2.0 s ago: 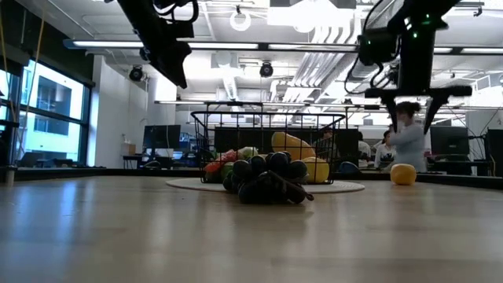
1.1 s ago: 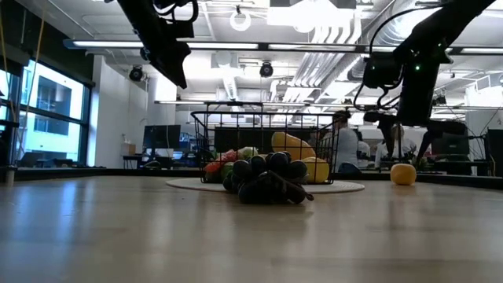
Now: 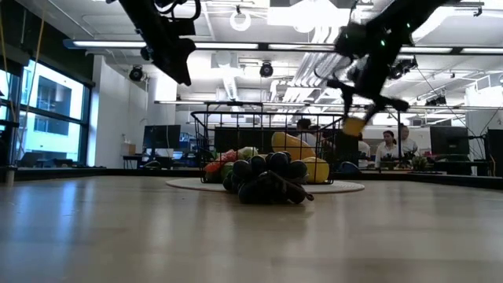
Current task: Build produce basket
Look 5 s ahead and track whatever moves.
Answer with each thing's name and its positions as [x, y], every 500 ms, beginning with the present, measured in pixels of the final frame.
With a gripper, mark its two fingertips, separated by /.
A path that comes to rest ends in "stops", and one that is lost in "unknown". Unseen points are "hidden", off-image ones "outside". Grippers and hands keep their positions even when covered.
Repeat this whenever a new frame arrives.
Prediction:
round yellow fruit: [354, 126] [312, 92] [299, 112] [302, 135] [294, 156] stops
robot's left gripper: [179, 81]/[187, 84] [180, 83]/[189, 83] [182, 85]/[194, 82] [183, 87]/[195, 82] [175, 94]/[192, 84] [187, 84]/[199, 69] [211, 58]/[208, 45] [245, 62]/[229, 64] [273, 102]/[253, 110] [276, 160]/[252, 173] [268, 187]/[252, 197]
robot's right gripper: [344, 128]/[356, 132] [302, 89]/[310, 96] [292, 111]/[298, 117] [298, 134]/[302, 139] [294, 129]/[301, 137] [288, 108]/[298, 118] [287, 83]/[302, 93] [293, 54]/[311, 63] [297, 55]/[316, 63] stops

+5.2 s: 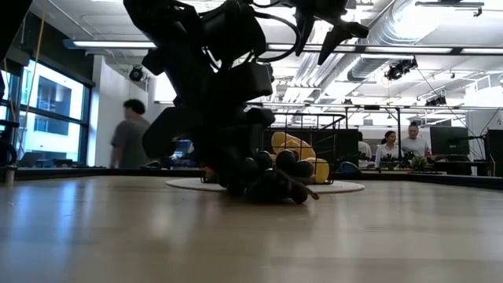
bunch of dark grapes: [270, 178] [270, 177] [271, 131] [271, 86] [255, 84] [237, 117] [231, 133] [225, 147] stops
robot's left gripper: [264, 190]/[257, 194] [256, 187]/[255, 187] [267, 137]/[267, 137] [272, 87]/[272, 87] [248, 83]/[248, 83] [230, 113]/[230, 113] [224, 120]/[227, 119] [221, 120]/[231, 116] [221, 83]/[230, 74] [188, 52]/[193, 40] [156, 68]/[155, 54]
robot's right gripper: [298, 56]/[318, 64] [299, 56]/[318, 64] [302, 59]/[322, 65] [306, 63]/[324, 67] [314, 73]/[330, 74] [324, 80]/[338, 79] [327, 82]/[340, 81] [327, 82]/[340, 81] [319, 79]/[333, 81] [287, 55]/[303, 63] [270, 34]/[286, 47]

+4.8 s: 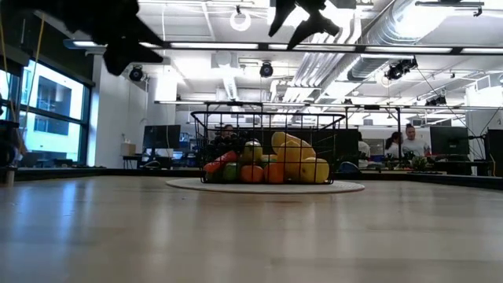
robot's left gripper: [167, 60]/[168, 46] [146, 77]/[142, 63] [142, 92]/[136, 77] [148, 69]/[142, 53] stops
robot's right gripper: [271, 37]/[287, 49] [270, 29]/[285, 43] outside outside [385, 13]/[389, 27] [389, 45]/[386, 62] [400, 60]/[390, 77] [399, 70]/[389, 87] stops

